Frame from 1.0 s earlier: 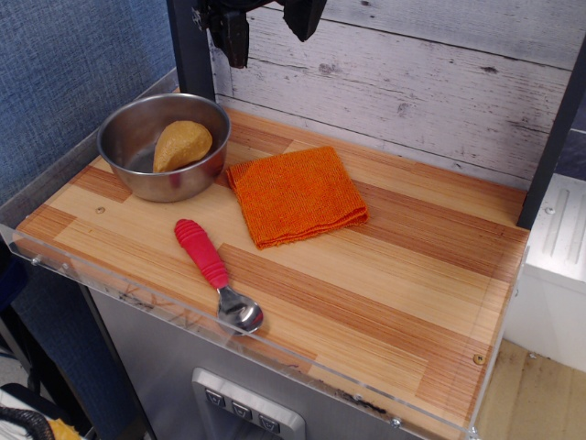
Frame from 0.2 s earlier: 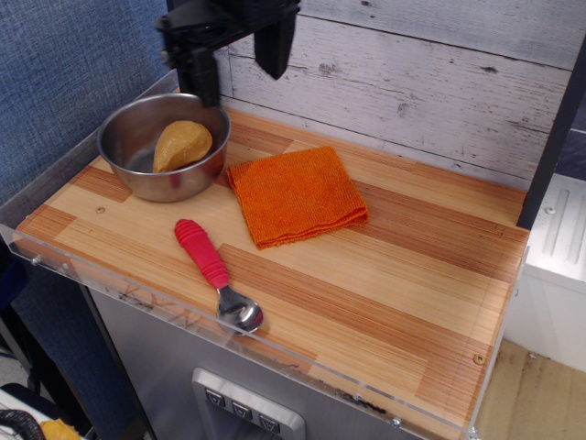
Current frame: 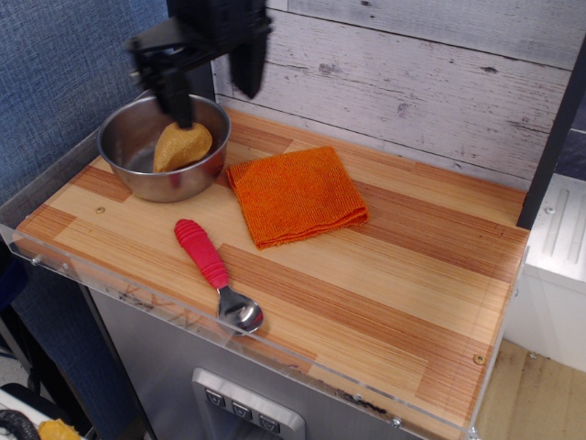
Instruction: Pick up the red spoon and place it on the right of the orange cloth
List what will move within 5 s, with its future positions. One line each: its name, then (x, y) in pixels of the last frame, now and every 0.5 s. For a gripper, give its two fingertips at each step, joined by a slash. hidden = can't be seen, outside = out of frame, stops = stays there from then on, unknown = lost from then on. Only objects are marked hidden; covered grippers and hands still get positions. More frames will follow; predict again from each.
red-handled spoon: (219, 278) (219, 278) (219, 278) (219, 278) (217, 278) (214, 277) (206, 264) (204, 191) (280, 113) (372, 141) (426, 197)
black gripper: (186, 126)/(251, 97) (166, 185)/(231, 157) (146, 243)/(211, 217) (148, 262)/(212, 239) (158, 267)/(219, 245) (171, 258)/(208, 244) (161, 245)/(198, 231) (153, 173)/(192, 158) (226, 92)/(265, 77) (318, 117)/(357, 103) (376, 168)/(414, 157)

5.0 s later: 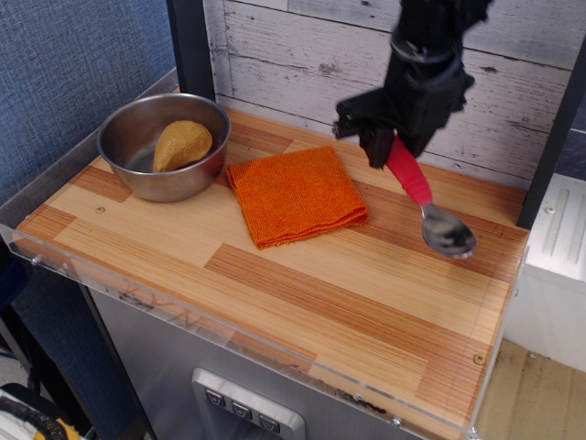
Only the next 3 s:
red-handled spoon: (426, 197) (441, 249) (442, 263) stops
black gripper: (376, 168)/(414, 157) (398, 216)/(434, 208) (400, 234)/(436, 227) (382, 235)/(439, 227) (380, 228)/(442, 220) (366, 138)/(435, 126) (327, 61)/(406, 44)

